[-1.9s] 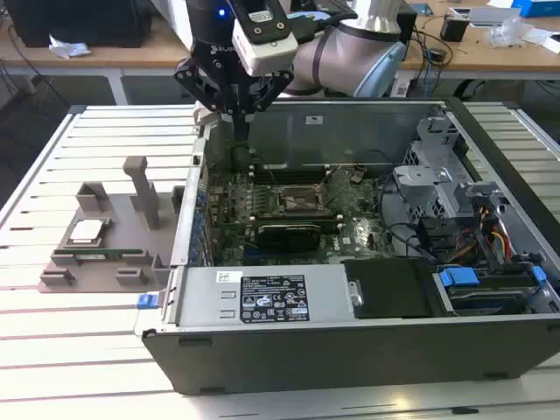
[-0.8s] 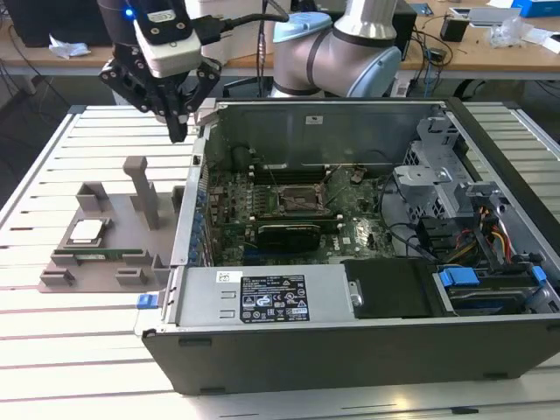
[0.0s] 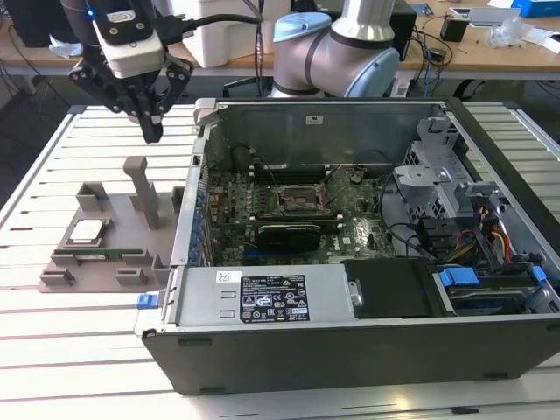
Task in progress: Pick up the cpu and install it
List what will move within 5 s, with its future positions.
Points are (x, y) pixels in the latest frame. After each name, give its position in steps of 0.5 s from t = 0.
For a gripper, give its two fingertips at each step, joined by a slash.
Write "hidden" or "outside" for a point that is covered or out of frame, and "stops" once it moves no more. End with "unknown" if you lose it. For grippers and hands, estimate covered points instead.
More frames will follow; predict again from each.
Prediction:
black two-finger gripper: (150, 143)/(157, 142) (129, 143)/(135, 142) (115, 144)/(121, 143) (103, 144)/(109, 143) (89, 144)/(95, 143) (77, 144)/(83, 143) (63, 144)/(69, 143) (53, 144)/(59, 144) (44, 144)/(50, 144) (33, 145)/(39, 144) (22, 145)/(28, 144)

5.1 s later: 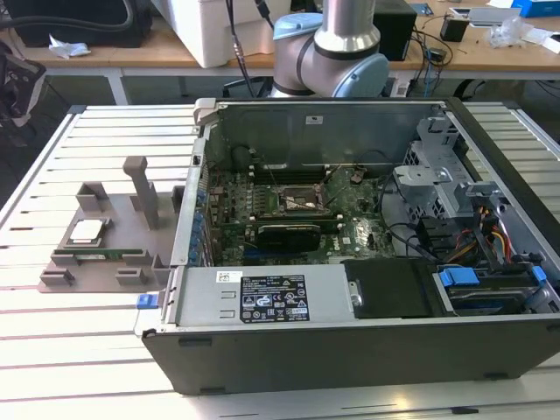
black two-finger gripper: (20, 145)/(26, 144) (9, 146)/(15, 145) (5, 146)/(11, 145) (5, 146)/(11, 145) (2, 147)/(25, 144) (0, 148)/(37, 143) (0, 148)/(38, 143) (0, 151)/(40, 146) (0, 153)/(42, 149) (0, 156)/(44, 152) (0, 160)/(47, 156)

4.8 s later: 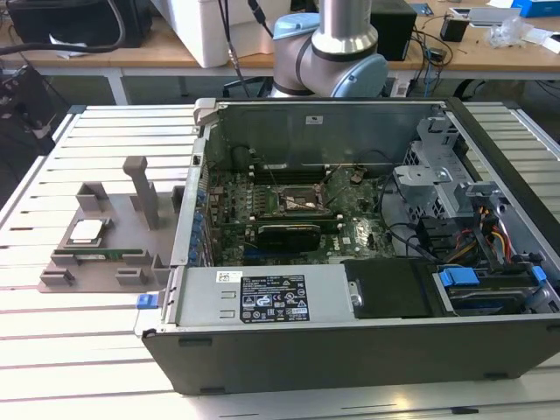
black two-finger gripper: (0, 158)/(46, 154) (0, 163)/(48, 158) (0, 167)/(50, 163) (0, 171)/(53, 167) (0, 174)/(55, 171) (0, 177)/(57, 174) (2, 181)/(60, 178) (3, 185)/(62, 182) (5, 189)/(64, 185) (7, 191)/(66, 188) (9, 193)/(67, 190)

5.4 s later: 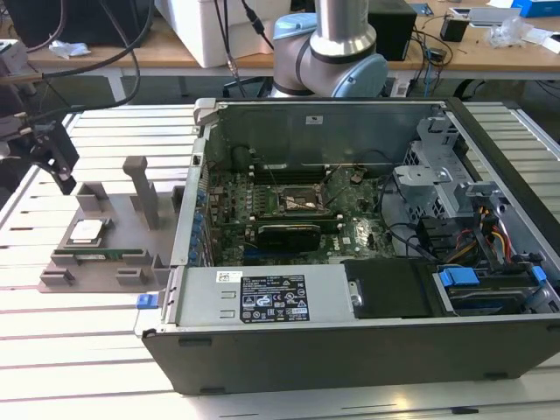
black two-finger gripper: (10, 195)/(68, 192) (16, 197)/(73, 195) (22, 201)/(78, 199) (29, 206)/(84, 205) (33, 209)/(87, 208) (37, 213)/(89, 211) (39, 216)/(91, 214) (41, 218)/(92, 216) (43, 221)/(94, 219) (44, 223)/(95, 221) (46, 225)/(96, 224)

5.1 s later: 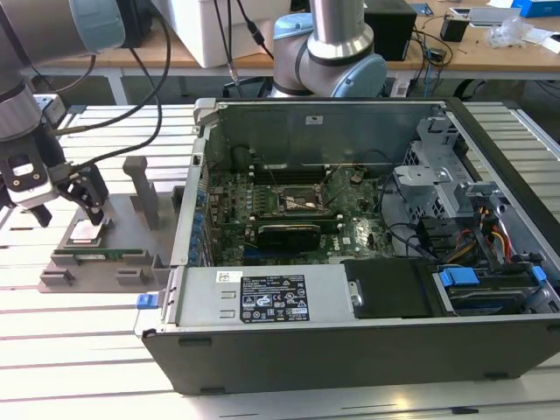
black two-finger gripper: (46, 226)/(96, 224) (49, 229)/(98, 227) (51, 231)/(100, 229) (55, 232)/(102, 231) (57, 233)/(104, 231) (59, 234)/(106, 232) (61, 234)/(107, 233) (64, 235)/(105, 234) (70, 236)/(101, 235) stops

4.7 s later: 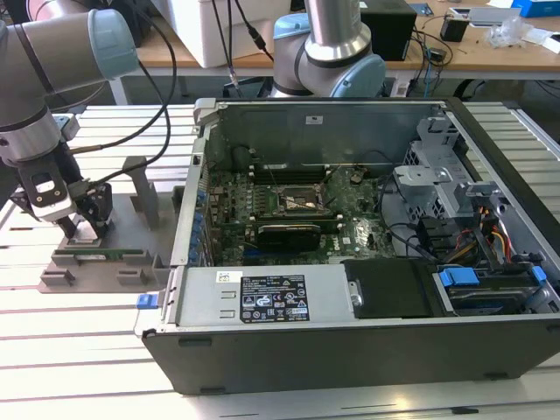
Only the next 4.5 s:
silver square CPU: (87, 230) (84, 226) (80, 219) (71, 204) (63, 189) (55, 175) (49, 164) (42, 154) (36, 144) (29, 133)
black two-finger gripper: (71, 236)/(100, 235) (69, 232)/(98, 231) (65, 225)/(95, 224) (55, 209)/(86, 209) (46, 194)/(78, 193) (37, 179)/(71, 178) (30, 168)/(65, 167) (23, 159)/(59, 158) (16, 149)/(54, 148) (9, 138)/(48, 137)

